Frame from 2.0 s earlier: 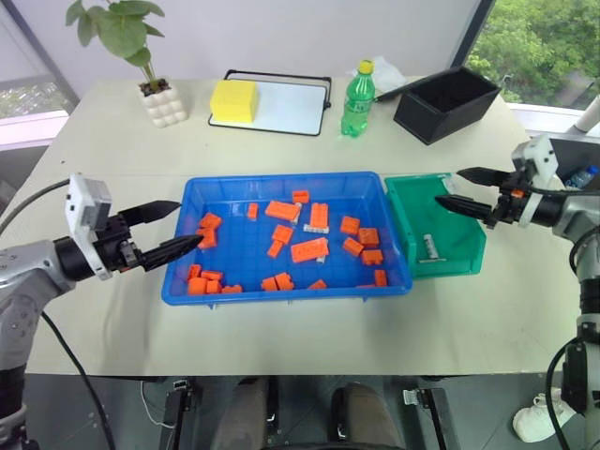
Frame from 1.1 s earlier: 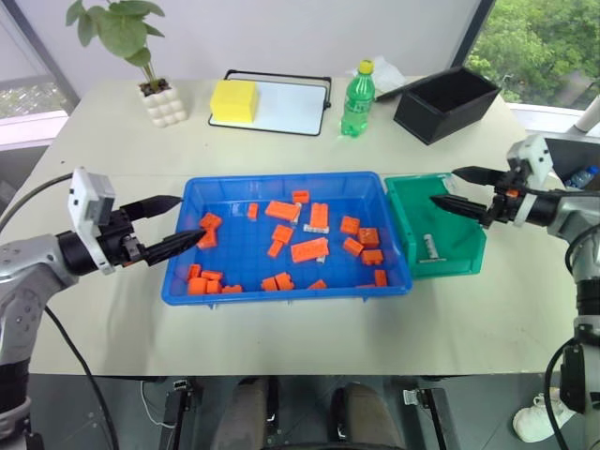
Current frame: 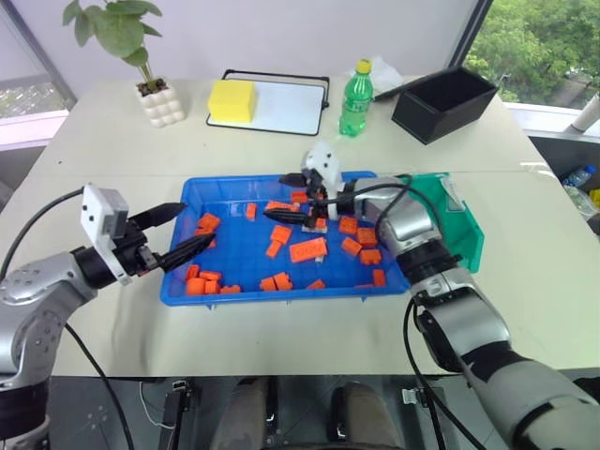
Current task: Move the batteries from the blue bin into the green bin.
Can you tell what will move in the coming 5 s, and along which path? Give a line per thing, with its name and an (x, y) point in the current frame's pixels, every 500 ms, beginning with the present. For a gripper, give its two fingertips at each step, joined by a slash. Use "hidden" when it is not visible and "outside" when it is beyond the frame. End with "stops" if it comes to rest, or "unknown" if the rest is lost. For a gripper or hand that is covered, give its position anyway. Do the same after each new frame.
white battery: (295, 213) (295, 213) (295, 213) hidden hidden hidden (291, 217) (291, 215) (291, 215) (286, 215) (284, 216)
long orange brick: (282, 210) (279, 210) (279, 210) (277, 216) (266, 237) (254, 257) (247, 270) stops
long orange brick: (319, 216) (319, 216) (319, 216) (319, 216) (319, 216) (319, 216) (319, 216) hidden hidden hidden (331, 229)
left gripper: (187, 205)/(216, 235) (186, 205)/(216, 233) (185, 204)/(217, 231) (184, 202)/(217, 228) (185, 202)/(219, 227) (186, 202)/(220, 227) (188, 198)/(222, 223) (193, 183)/(225, 207) stops
right gripper: (278, 179)/(263, 213) (275, 194)/(264, 229) (283, 193)/(273, 223) (279, 204)/(272, 221) (264, 191)/(252, 216) (248, 177)/(232, 210) (258, 164)/(233, 198) (282, 178)/(254, 213) (291, 190)/(267, 224) (286, 195)/(265, 229) (280, 206)/(268, 221)

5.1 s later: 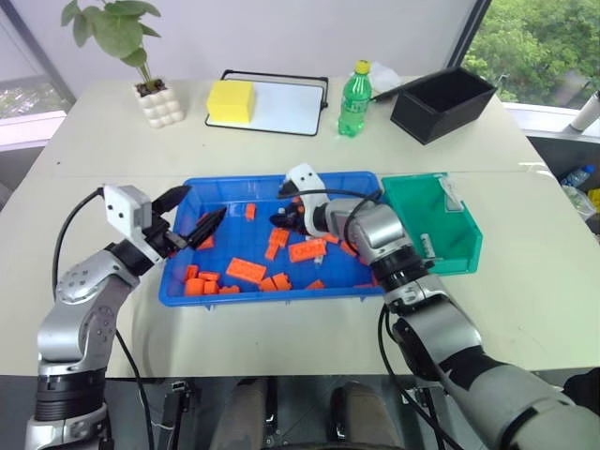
white battery: (283, 217) (284, 220) (347, 199) (422, 182) (415, 232) (414, 234) (414, 234) (414, 234) hidden hidden hidden
long orange brick: (308, 249) (308, 249) (308, 249) (308, 249) (308, 249) (308, 249) (308, 249) (308, 249) (308, 249) (302, 242) (262, 232)
left gripper: (190, 187)/(226, 208) (186, 181)/(222, 203) (217, 186)/(244, 215) (256, 191)/(269, 229) (255, 188)/(268, 225) (249, 191)/(265, 227) (245, 194)/(264, 230) (241, 197)/(263, 232) (238, 196)/(262, 230) stops
right gripper: (279, 208)/(269, 218) (275, 216)/(277, 224) (332, 192)/(341, 202) (405, 171)/(415, 181) (442, 192)/(407, 206) (396, 192)/(374, 223) (335, 210)/(331, 249) (302, 226)/(307, 267) (300, 235)/(304, 267) (293, 232)/(295, 253) (256, 223)/(259, 246)

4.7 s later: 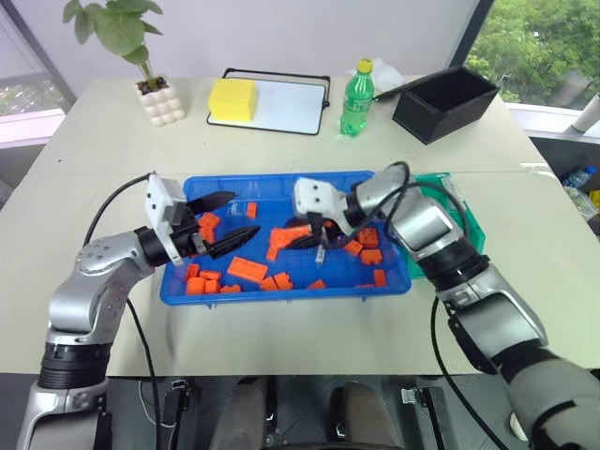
white battery: hidden hidden (318, 236) (318, 236) (318, 236) (318, 236) (318, 236) (318, 236) (320, 235) (306, 177) (402, 167)
white battery: (321, 252) (321, 252) (321, 252) (321, 252) (321, 252) (321, 252) (321, 252) (327, 252) (335, 252) stops
long orange brick: (295, 234) (239, 231) (228, 243) (227, 250) stops
long orange brick: hidden (332, 227) (332, 227) (332, 227) (332, 227) (332, 226) (332, 227) (334, 227) (347, 226) stops
square orange brick: hidden hidden (351, 225) (351, 225) (351, 225) (351, 225) hidden hidden (365, 237) stops
square orange brick: (367, 236) hidden (367, 236) (367, 236) (367, 236) (367, 236) (367, 236) (369, 239) (372, 253) stops
left gripper: (236, 194)/(261, 227) (237, 192)/(260, 225) (236, 190)/(260, 223) (239, 185)/(262, 218) (240, 186)/(263, 218) (238, 188)/(262, 220) (238, 188)/(262, 220) (238, 191)/(262, 222) (237, 192)/(262, 223) (237, 192)/(262, 222) (247, 176)/(267, 217)
right gripper: (284, 225)/(286, 247) (238, 221)/(241, 245) (249, 195)/(247, 235) (292, 183)/(283, 227) (323, 198)/(315, 238) (328, 205)/(322, 244) (319, 210)/(312, 247) (312, 218)/(308, 249) (310, 231)/(310, 240) (296, 172)/(294, 183) (396, 162)/(391, 172)

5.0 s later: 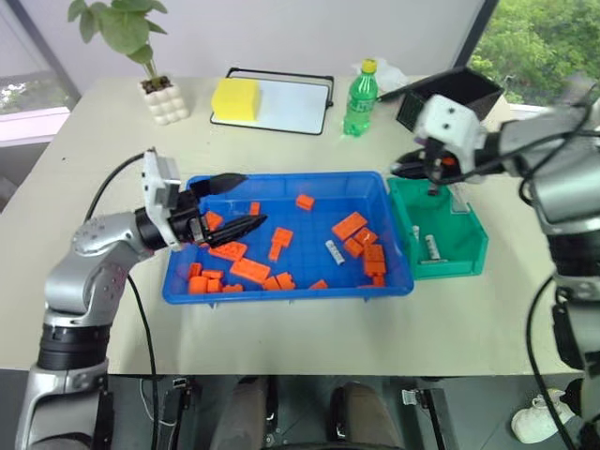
white battery: (414, 234) (422, 242) (429, 251) hidden hidden hidden hidden hidden hidden hidden hidden
white battery: (335, 252) (336, 252) (337, 252) (337, 252) (334, 254) (320, 260) (305, 266) stops
white battery: (430, 247) (437, 245) (443, 244) hidden hidden hidden hidden hidden hidden hidden hidden
left gripper: (247, 176)/(267, 217) (253, 184)/(271, 223) (259, 191)/(274, 230) (257, 198)/(274, 237) (257, 199)/(275, 238) (257, 197)/(277, 235) (256, 195)/(278, 232) (256, 193)/(279, 228) (254, 192)/(277, 226) stops
right gripper: (396, 162)/(391, 172) (387, 163)/(376, 183) (379, 165)/(360, 195) (350, 214)/(333, 245) (340, 239)/(323, 268) (334, 244)/(319, 273) (322, 246)/(306, 276) (308, 247)/(292, 278) (304, 246)/(292, 279) (307, 248)/(300, 280) (307, 256)/(305, 274)

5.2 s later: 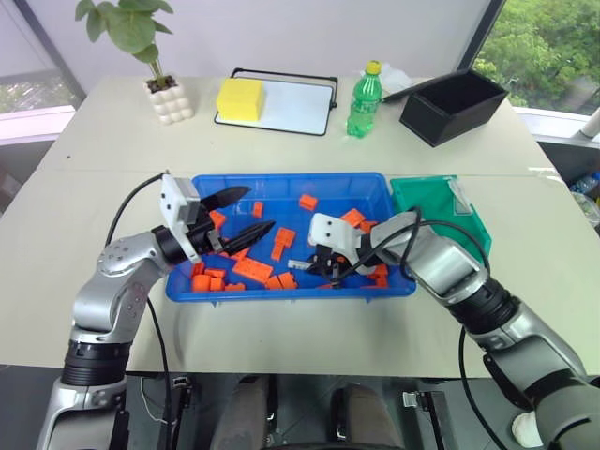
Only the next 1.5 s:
white battery: (301, 265) (350, 160) (425, 198) (433, 214)
left gripper: (250, 188)/(276, 222) (255, 188)/(274, 228) (277, 188)/(289, 229) (242, 148)/(263, 184)
right gripper: (307, 261)/(306, 270) (357, 157)/(353, 169) (436, 196)/(427, 205) (448, 155)/(413, 179)

